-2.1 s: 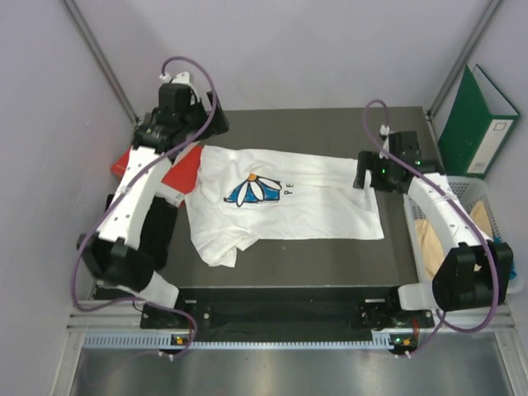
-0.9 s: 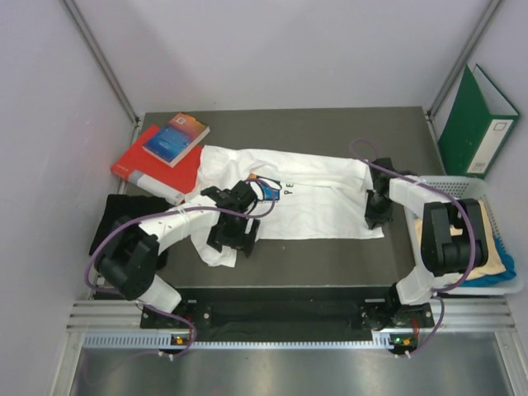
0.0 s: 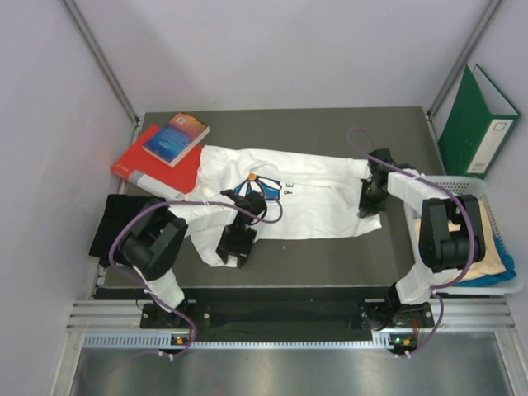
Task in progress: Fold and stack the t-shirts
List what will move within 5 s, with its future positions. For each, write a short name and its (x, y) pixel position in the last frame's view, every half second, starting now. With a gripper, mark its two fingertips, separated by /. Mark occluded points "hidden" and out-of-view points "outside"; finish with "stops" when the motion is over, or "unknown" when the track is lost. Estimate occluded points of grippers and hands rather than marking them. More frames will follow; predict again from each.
white t-shirt with blue daisy print: (276, 199) (276, 196) (276, 193) (277, 187) (279, 182) (280, 179) (280, 179) (280, 179) (281, 179) (282, 178) (292, 180)
robot's left gripper: (227, 262)/(240, 266) (225, 258)/(225, 258) (217, 222)/(217, 222) (211, 195)/(211, 195) (214, 164)/(214, 164) (217, 152)/(217, 152) (205, 157)/(230, 150) (213, 208)/(236, 195) (217, 214)/(237, 199) (230, 201)/(230, 201) (235, 183)/(235, 183)
robot's right gripper: (362, 216)/(363, 216) (363, 216)/(363, 216) (364, 192)/(364, 192) (362, 184)/(362, 184) (359, 176)/(359, 176) (364, 172)/(364, 172) (360, 156)/(385, 159) (319, 156)/(343, 152) (315, 151)/(337, 147) (327, 160)/(327, 160) (344, 174)/(344, 174)

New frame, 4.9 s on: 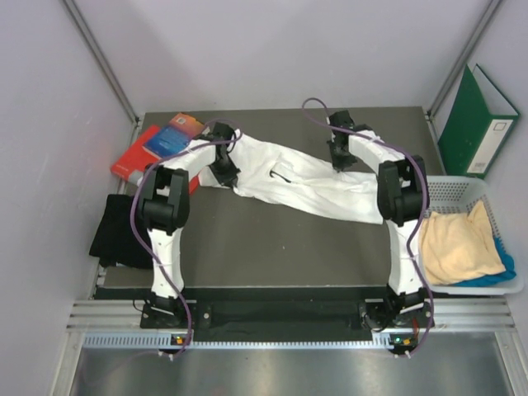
white t-shirt with blue daisy print: (290, 179) (305, 189) (303, 197) (303, 197) (303, 197) (296, 205) (290, 206) (290, 206) (291, 206) (291, 201) (290, 195)
robot's left gripper: (234, 187)/(234, 187) (251, 155)/(255, 153) (243, 198)/(261, 183) (270, 248)/(288, 234) (302, 245)/(307, 242) (284, 253)/(284, 253) (249, 246)/(275, 239) (247, 284)/(271, 276) (272, 290)/(272, 290) (271, 273)/(271, 273) (275, 244)/(275, 244)
robot's right gripper: (342, 171)/(342, 171) (347, 205)/(348, 205) (326, 204)/(348, 202) (328, 191)/(350, 193) (347, 167)/(370, 172) (347, 196)/(369, 201) (335, 230)/(359, 237) (326, 261)/(342, 267) (324, 273)/(327, 273) (322, 259)/(322, 259) (320, 260)/(335, 264)

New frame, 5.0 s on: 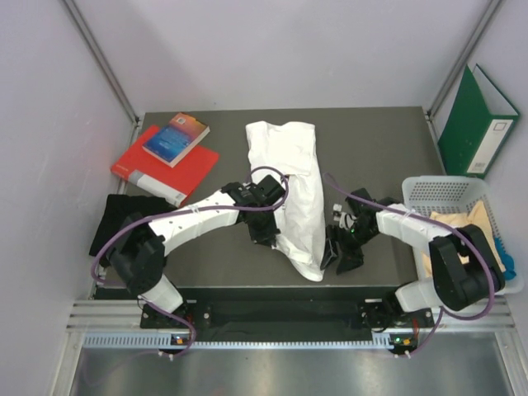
white t-shirt with blue daisy print: (290, 195) (290, 196) (289, 192) (286, 179) (286, 175) stops
robot's left gripper: (274, 245)/(274, 245) (271, 250)/(271, 250) (268, 250)/(268, 250) (268, 217)/(268, 217) (268, 191)/(268, 191) (250, 189)/(275, 181) (244, 199)/(267, 191) (252, 190)/(273, 184) (259, 184)/(279, 178) (261, 161)/(279, 151) (245, 182)/(262, 172)
robot's right gripper: (322, 267)/(336, 272) (314, 266)/(325, 272) (316, 265)/(316, 265) (313, 219)/(313, 219) (310, 186)/(310, 186) (309, 162)/(322, 167) (297, 179)/(297, 179) (292, 172)/(292, 172) (292, 178)/(292, 178) (304, 168)/(307, 169) (328, 191)/(342, 197)

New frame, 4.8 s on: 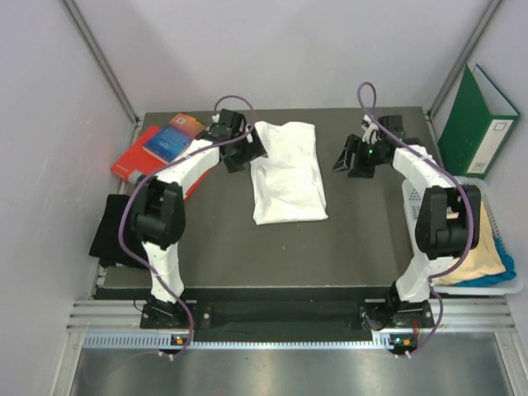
white t-shirt with blue daisy print: (286, 173) (286, 173) (286, 172) (284, 195) (283, 186) (282, 179) (280, 176) stops
robot's left gripper: (246, 168)/(267, 156) (252, 221)/(268, 213) (272, 219)/(272, 219) (267, 242)/(267, 242) (263, 208)/(263, 208) (258, 180)/(258, 180) (251, 166)/(255, 164) (246, 152)/(262, 136) (267, 145)/(267, 145) (271, 174)/(271, 174) (251, 151)/(251, 151)
robot's right gripper: (332, 170)/(346, 175) (320, 214)/(333, 221) (311, 221)/(311, 221) (320, 237)/(321, 237) (318, 199)/(318, 199) (299, 164)/(299, 164) (287, 149)/(302, 154) (293, 145)/(298, 146) (282, 161)/(282, 161) (281, 162)/(281, 162) (285, 164)/(286, 164)

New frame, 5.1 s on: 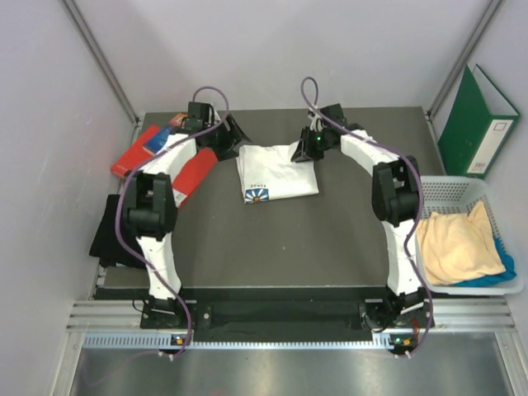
white t-shirt with blue daisy print: (278, 172) (278, 172) (279, 172) (279, 175) (234, 199) (192, 205) (162, 211) (138, 217) (128, 210) (141, 196) (132, 206)
robot's left gripper: (238, 154)/(252, 143) (225, 194)/(245, 182) (243, 186)/(255, 178) (250, 187)/(250, 187) (203, 202)/(203, 202) (156, 207)/(156, 207) (133, 216)/(133, 216) (106, 225)/(106, 225) (93, 215)/(93, 215) (127, 186)/(127, 186) (98, 204)/(98, 204)
robot's right gripper: (292, 160)/(295, 161) (307, 156)/(313, 156) (316, 159)/(322, 160) (318, 163)/(326, 163) (318, 173)/(325, 173) (317, 176)/(324, 176) (316, 179)/(323, 179) (316, 183)/(322, 183) (312, 186)/(319, 186) (308, 191)/(315, 191) (307, 192)/(314, 192)

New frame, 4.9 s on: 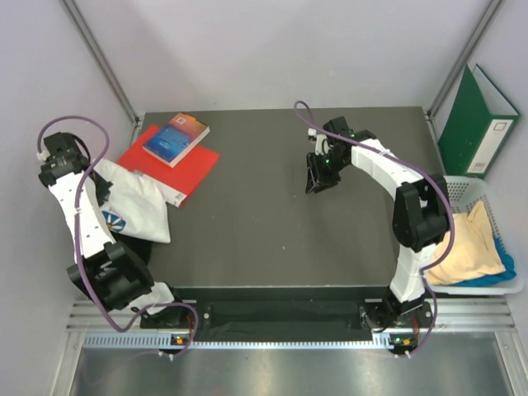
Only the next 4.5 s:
white t-shirt with blue daisy print: (132, 205) (134, 220) stops
robot's left gripper: (103, 201)/(103, 201) (68, 224)/(91, 200) (155, 233)/(173, 211) (174, 228)/(174, 228) (140, 244)/(140, 244) (144, 245)/(144, 245) (150, 219)/(150, 219) (175, 210)/(192, 196) (219, 188)/(244, 185) (245, 188)/(270, 191)
robot's right gripper: (307, 192)/(314, 192) (307, 194)/(314, 193) (306, 197)/(313, 196) (301, 200)/(308, 199) (302, 204)/(309, 204) (302, 204)/(309, 204) (302, 205)/(310, 204) (303, 204)/(314, 203) (315, 197)/(338, 194) (343, 192)/(369, 195)

